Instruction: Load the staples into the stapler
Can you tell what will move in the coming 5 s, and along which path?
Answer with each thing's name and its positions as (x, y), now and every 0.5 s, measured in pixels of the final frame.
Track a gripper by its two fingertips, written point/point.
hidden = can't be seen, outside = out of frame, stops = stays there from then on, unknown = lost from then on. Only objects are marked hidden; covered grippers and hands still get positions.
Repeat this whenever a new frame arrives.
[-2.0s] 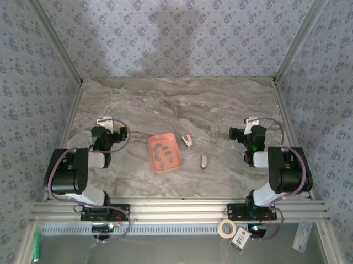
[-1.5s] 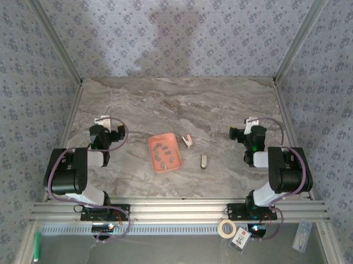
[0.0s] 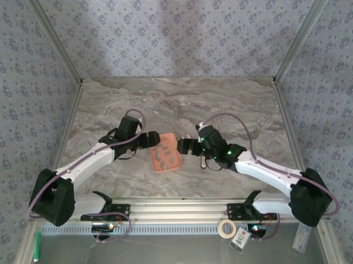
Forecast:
pink tray of staples: (165, 152) (165, 152) (162, 149) (159, 143) (157, 138) stops
beige mini stapler: (204, 161) (204, 161) (204, 161) (204, 161) (204, 161) (204, 161) (204, 161) (204, 161) (204, 161) (189, 147) (186, 143)
robot's left gripper: (145, 142)/(158, 139) (147, 152)/(158, 147) (147, 149)/(157, 143) (145, 135)/(155, 128) (138, 126)/(150, 120) (137, 137)/(150, 134) (137, 139)/(150, 136) (138, 139)/(151, 136) (138, 139)/(151, 136) (155, 131)/(165, 140) (174, 145)/(178, 161)
robot's right gripper: (180, 144)/(196, 145) (172, 153)/(184, 154) (167, 149)/(177, 151) (161, 138)/(171, 141) (168, 132)/(179, 135) (201, 148)/(213, 149) (203, 160)/(214, 159) (199, 162)/(208, 162) (201, 164)/(206, 164) (195, 153)/(198, 153) (188, 146)/(190, 147)

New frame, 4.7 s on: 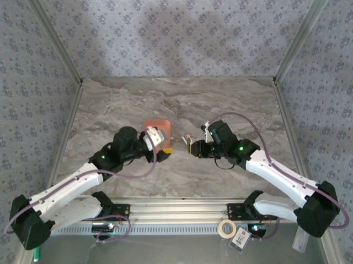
beige mini stapler: (189, 147) (184, 141) (180, 141) (178, 142) (175, 144) (175, 151) (176, 161) (179, 162) (179, 162) (179, 161) (179, 159)
robot's left gripper: (163, 134)/(171, 148) (176, 143)/(180, 157) (177, 138)/(180, 149) (177, 141)/(178, 145) (169, 141)/(171, 145) (173, 154)/(174, 158) (175, 161)/(175, 166) (176, 162)/(175, 167) (176, 162)/(175, 167) (176, 163)/(176, 167) (177, 155)/(177, 168)
robot's right gripper: (192, 150)/(194, 150) (185, 145)/(187, 146) (181, 144)/(183, 146) (180, 143)/(182, 145) (188, 139)/(193, 142) (188, 145)/(195, 138) (182, 164)/(183, 151) (181, 168)/(180, 158) (180, 168)/(179, 159) (181, 163)/(181, 161) (183, 159)/(183, 157)

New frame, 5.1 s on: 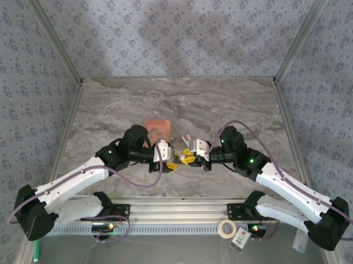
beige mini stapler: (179, 158) (182, 156) (185, 152) (183, 150) (185, 149) (185, 149) (187, 147) (189, 149) (189, 149) (193, 146) (201, 128)
robot's left gripper: (178, 156)/(177, 166) (179, 157)/(179, 162) (175, 152)/(176, 157) (174, 150)/(175, 155) (175, 150)/(176, 154) (176, 149)/(177, 153) (174, 146)/(177, 159) (180, 146)/(183, 160) (186, 143)/(188, 154) (189, 146)/(191, 150) (199, 133)/(202, 135)
robot's right gripper: (183, 159)/(183, 157) (191, 158)/(191, 154) (198, 153)/(204, 147) (192, 149)/(199, 146) (201, 147)/(209, 147) (192, 147)/(197, 147) (197, 143)/(199, 143) (196, 146)/(198, 146) (193, 147)/(196, 147) (194, 148)/(201, 146) (226, 138)/(236, 141)

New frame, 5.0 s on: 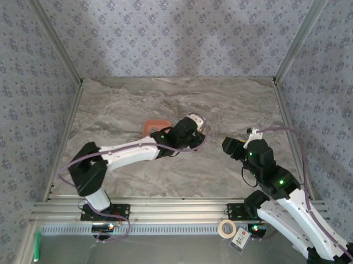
beige mini stapler: (201, 128) hidden hidden hidden hidden (204, 136) stops
robot's left gripper: (198, 133)/(202, 136) (204, 131)/(208, 132) (204, 132)/(208, 132) (201, 135)/(206, 135) (199, 136)/(207, 135) (186, 132)/(197, 130) (183, 139)/(194, 137) (183, 143)/(192, 141) (184, 143)/(190, 142) (181, 137)/(186, 137) (181, 144)/(185, 148)
robot's right gripper: (225, 138)/(236, 141) (234, 143)/(244, 148) (235, 146)/(245, 151) (234, 147)/(244, 151) (234, 147)/(243, 151) (233, 148)/(242, 152) (233, 148)/(242, 152) (232, 146)/(241, 151) (230, 145)/(239, 149) (219, 141)/(228, 143) (201, 146)/(208, 145)

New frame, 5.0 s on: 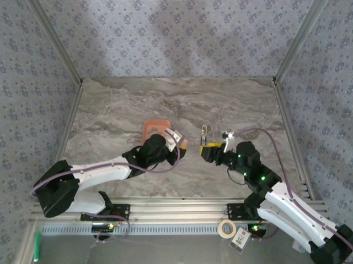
pink and white mini stapler: (183, 144) (184, 146) (184, 147) (184, 148) (184, 148) (185, 151) (184, 159) (183, 168) (183, 162) (183, 157) (183, 151)
robot's left gripper: (181, 144)/(185, 148) (183, 148)/(186, 153) (184, 148)/(187, 153) (184, 148)/(186, 153) (179, 144)/(186, 157) (173, 150)/(177, 163) (178, 162)/(178, 173) (181, 165)/(181, 171) (179, 161)/(179, 166) (174, 153)/(175, 158) (173, 150)/(174, 154)
robot's right gripper: (201, 147)/(208, 145) (190, 153)/(197, 151) (184, 153)/(190, 150) (183, 150)/(187, 148) (185, 146)/(187, 145) (188, 156)/(189, 153) (186, 168)/(186, 165) (185, 170)/(185, 167) (193, 165)/(193, 162) (197, 160)/(198, 158) (195, 156)/(200, 149)

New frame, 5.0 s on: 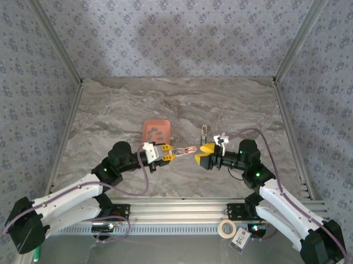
pink and white mini stapler: (183, 151) (184, 150) (186, 149) (188, 149) (191, 151) (193, 149) hidden hidden hidden hidden hidden
robot's left gripper: (173, 150)/(174, 154) (174, 149)/(175, 154) (170, 144)/(175, 157) (176, 145)/(180, 160) (184, 145)/(187, 158) (189, 148)/(191, 154) (189, 143)/(193, 147) (191, 135)/(195, 136) (187, 136)/(192, 137) (189, 134)/(194, 135) (190, 135)/(195, 135)
robot's right gripper: (195, 156)/(200, 149) (188, 152)/(190, 149) (193, 146)/(194, 146) (195, 147)/(197, 147) (192, 151)/(194, 150) (192, 150)/(194, 150) (209, 142)/(217, 141) (217, 144)/(225, 145) stops

